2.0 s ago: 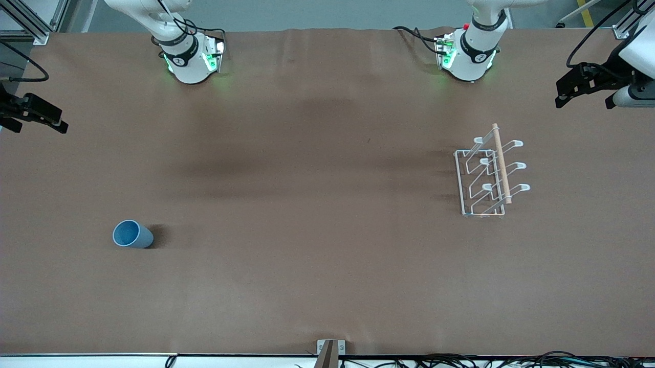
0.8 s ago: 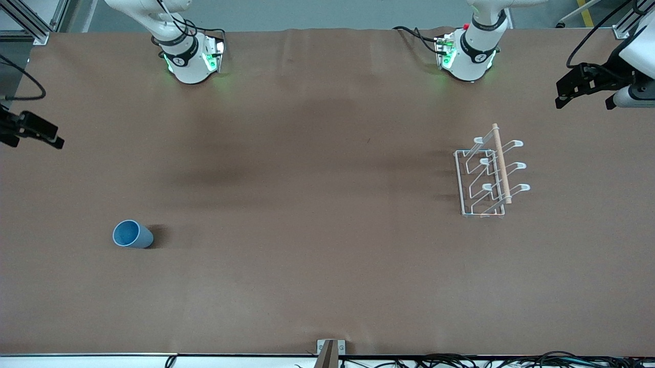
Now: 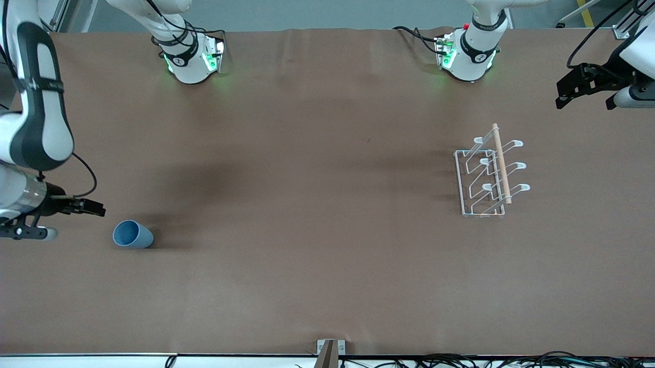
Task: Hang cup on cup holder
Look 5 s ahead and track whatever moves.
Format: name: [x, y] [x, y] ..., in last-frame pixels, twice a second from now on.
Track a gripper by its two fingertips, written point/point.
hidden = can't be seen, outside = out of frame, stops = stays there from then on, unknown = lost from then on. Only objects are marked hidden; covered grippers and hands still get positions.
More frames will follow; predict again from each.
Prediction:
blue cup: [133, 234] [133, 234] [133, 234] [143, 228] [174, 214] [216, 197] [247, 183] [277, 168] [290, 163] stops
robot's left gripper: [559, 106]/[606, 106] [560, 105]/[606, 106] [560, 105]/[606, 106] [561, 105]/[607, 106] [560, 104]/[606, 105] [529, 98]/[570, 107] [449, 93]/[487, 111] [370, 92]/[403, 118] [314, 107]/[339, 138] [296, 125]/[315, 156] [291, 141]/[306, 172]
robot's right gripper: [69, 209]/[100, 211] [94, 224]/[121, 227] [113, 233]/[129, 235] [125, 233]/[126, 234] [156, 213]/[158, 213] [221, 200]/[221, 200] [269, 186]/[270, 186] [280, 166]/[280, 166] [284, 164]/[284, 164] stops

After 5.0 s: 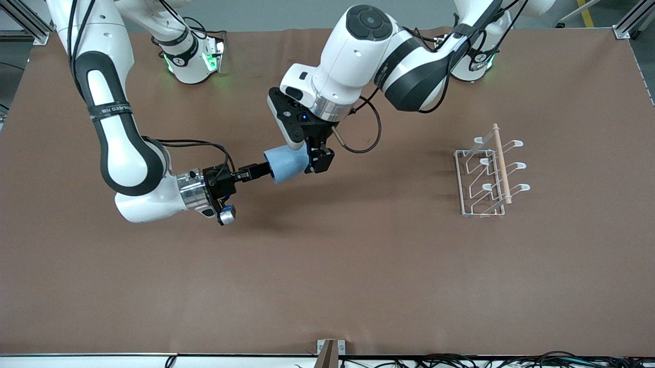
blue cup: [290, 162] [289, 162] [290, 163] [311, 170] [390, 186] [463, 199] [500, 202] [510, 195] [500, 187] [496, 185] [493, 183]
robot's left gripper: [291, 140]/[307, 172] [289, 144]/[304, 174] [291, 152]/[302, 174] [314, 158]/[324, 180] [392, 168]/[402, 191] [478, 184]/[485, 210] [520, 192]/[523, 218] [524, 184]/[525, 209] [510, 174]/[511, 199] stops
robot's right gripper: [284, 162]/[284, 162] [284, 162]/[284, 162] [284, 163]/[284, 163] [274, 166]/[275, 167] [217, 186]/[223, 187] [129, 197]/[151, 196] [39, 192]/[76, 189] [8, 164]/[48, 164] [5, 148]/[46, 148] outside/[38, 146] [3, 140]/[44, 141]

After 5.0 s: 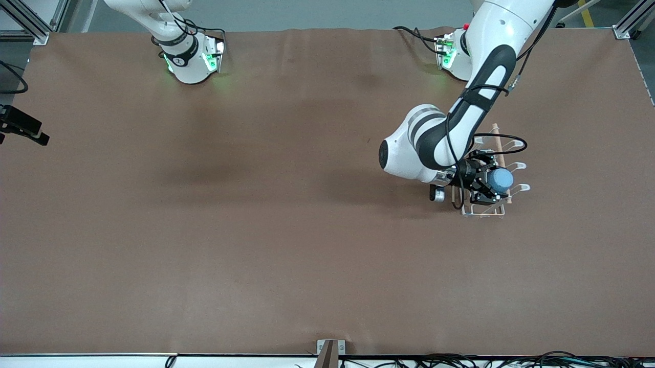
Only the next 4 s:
blue cup: [492, 183] [482, 191] stops
robot's left gripper: [506, 172]/[508, 195] [500, 169]/[504, 197] [493, 164]/[505, 193] [480, 157]/[514, 175] [490, 164]/[533, 173] [506, 152]/[552, 157] [527, 140]/[572, 142] [534, 128]/[576, 125] [540, 126]/[583, 124]

